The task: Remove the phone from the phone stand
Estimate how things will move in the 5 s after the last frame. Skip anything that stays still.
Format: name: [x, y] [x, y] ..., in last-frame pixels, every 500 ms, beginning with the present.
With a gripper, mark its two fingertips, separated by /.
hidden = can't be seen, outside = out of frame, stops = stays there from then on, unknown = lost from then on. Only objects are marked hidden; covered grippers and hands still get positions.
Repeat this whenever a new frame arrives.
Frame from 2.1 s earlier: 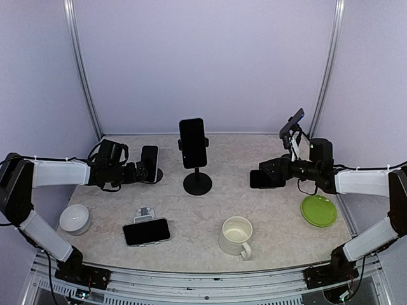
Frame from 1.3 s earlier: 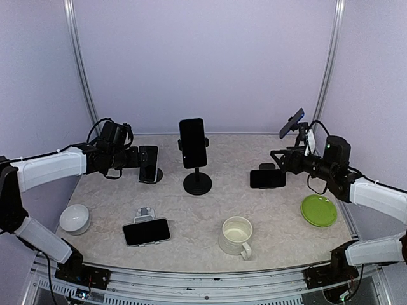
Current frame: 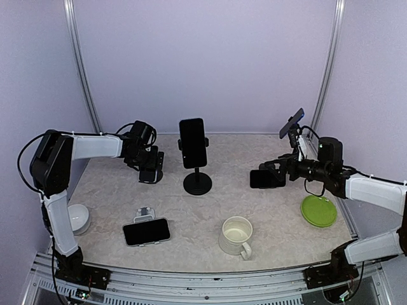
phone in light case: [149, 164] [149, 164] [142, 166] [130, 170] [118, 176] [109, 188] [109, 192] [109, 194] stops
robot's left gripper: [140, 162]/[162, 164] [141, 165]/[159, 166] [140, 162]/[157, 163] [127, 146]/[144, 145] [109, 177]/[126, 177] [100, 189]/[117, 189] [101, 193]/[118, 193] [102, 196]/[119, 197] [103, 194]/[124, 197] [114, 176]/[136, 178] [132, 161]/[154, 161]
robot's right gripper: [265, 164]/[278, 159] [264, 166]/[278, 161] [264, 169]/[278, 163] [265, 170]/[278, 164] [264, 173]/[275, 166] [263, 173]/[273, 166] [262, 174]/[271, 167] [261, 175]/[269, 169] [261, 175]/[269, 168] [262, 174]/[271, 167] [263, 173]/[273, 166]

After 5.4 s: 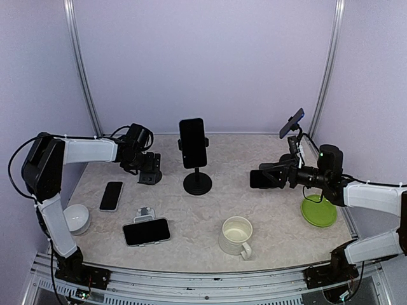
small dark phone stand: [150, 172] [151, 171] [152, 168] [132, 158] [121, 158] [118, 164] [117, 167] stops
robot's left gripper: [136, 165]/[158, 166] [142, 170]/[160, 170] [144, 164]/[159, 164] [124, 153]/[139, 153] [111, 154]/[125, 155] [110, 161]/[124, 162] [110, 164]/[125, 165] [107, 161]/[128, 162] [115, 143]/[137, 144] [118, 133]/[141, 133] [121, 137]/[143, 138]
robot's right gripper: [263, 172]/[273, 166] [264, 171]/[274, 165] [264, 171]/[275, 166] [263, 172]/[274, 167] [263, 172]/[273, 167] [262, 172]/[272, 167] [262, 172]/[271, 166] [262, 159]/[270, 153] [248, 145]/[252, 139] [220, 149]/[221, 144] [207, 148]/[207, 144]

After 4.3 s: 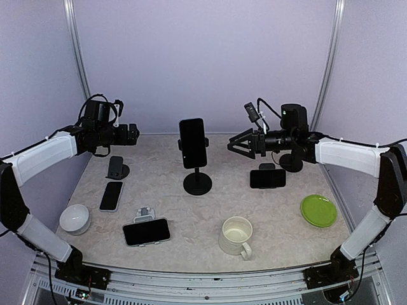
black phone: [193, 143] [193, 143] [193, 143] [193, 145] [193, 142] [199, 138] [204, 135] [201, 135] [199, 135] [199, 135] [195, 136]
tall black clamp stand: [196, 165] [196, 165] [196, 165] [196, 166] [197, 165] [202, 163] stops
robot's left gripper: [116, 134]/[139, 134] [120, 137]/[142, 137] [121, 137]/[143, 138] [121, 136]/[143, 137] [126, 136]/[148, 137] [134, 131]/[156, 133] [159, 139]/[182, 145] [179, 145]/[203, 152] [188, 146]/[213, 154] [187, 147]/[207, 153] [184, 148]/[203, 154]
robot's right gripper: [228, 147]/[230, 142] [211, 148]/[211, 144] [204, 144]/[203, 140] [204, 147]/[204, 144] [204, 144]/[204, 143] [211, 143]/[212, 142] [215, 139]/[217, 138] [209, 140]/[212, 139] [207, 140]/[210, 140] stops

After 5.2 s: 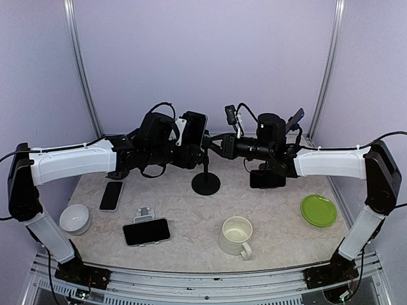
black phone: [192, 136] [191, 136] [201, 133] [190, 122] [163, 127] [137, 158] [142, 176] [145, 187] [145, 192] [144, 196] [144, 197]
robot's left gripper: [182, 148]/[200, 153] [184, 149]/[200, 154] [197, 149]/[212, 155] [188, 133]/[204, 139] [151, 139]/[168, 138] [130, 173]/[148, 171] [133, 192]/[151, 192] [136, 204]/[153, 204] [134, 202]/[152, 202] [134, 204]/[152, 204] [129, 204]/[152, 205]

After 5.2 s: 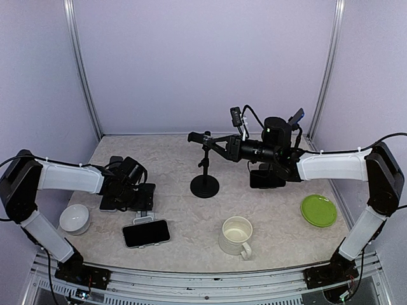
phone in clear case: [146, 234] [146, 234] [146, 234] [146, 237] [145, 242] stops
white folding phone stand: [145, 227] [145, 227] [145, 227] [145, 230] [146, 235] stops
robot's left gripper: [129, 204]/[152, 205] [131, 203]/[152, 204] [137, 195]/[154, 196] [135, 199]/[152, 199] [134, 207]/[152, 208] [134, 203]/[152, 203] [128, 205]/[152, 206] [139, 171]/[162, 174] [165, 137]/[183, 139] [177, 134]/[191, 136] [186, 137]/[192, 138]

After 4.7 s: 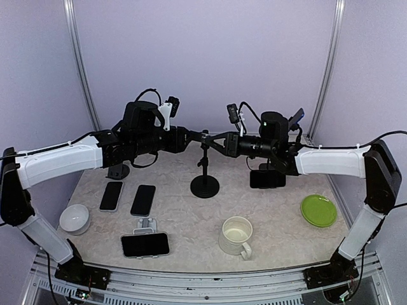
tall black clamp stand: [203, 164] [203, 164] [200, 161] [196, 157] [181, 149] [161, 147] [144, 146] stops
robot's left gripper: [181, 134]/[193, 136] [187, 137]/[191, 138] [183, 134]/[186, 134] [172, 126]/[174, 126] [158, 120]/[160, 120] [141, 121]/[143, 121] [125, 122]/[127, 122] [126, 122]/[128, 122] [117, 119]/[131, 117] [108, 119]/[131, 116] [101, 122]/[124, 123]
robot's right gripper: [207, 141]/[209, 141] [205, 142]/[209, 141] [204, 144]/[214, 143] [205, 145]/[216, 143] [206, 145]/[216, 143] [206, 145]/[216, 143] [206, 145]/[216, 143] [206, 145]/[216, 143] [206, 145]/[216, 143] [205, 148]/[214, 146] [191, 183]/[195, 177]

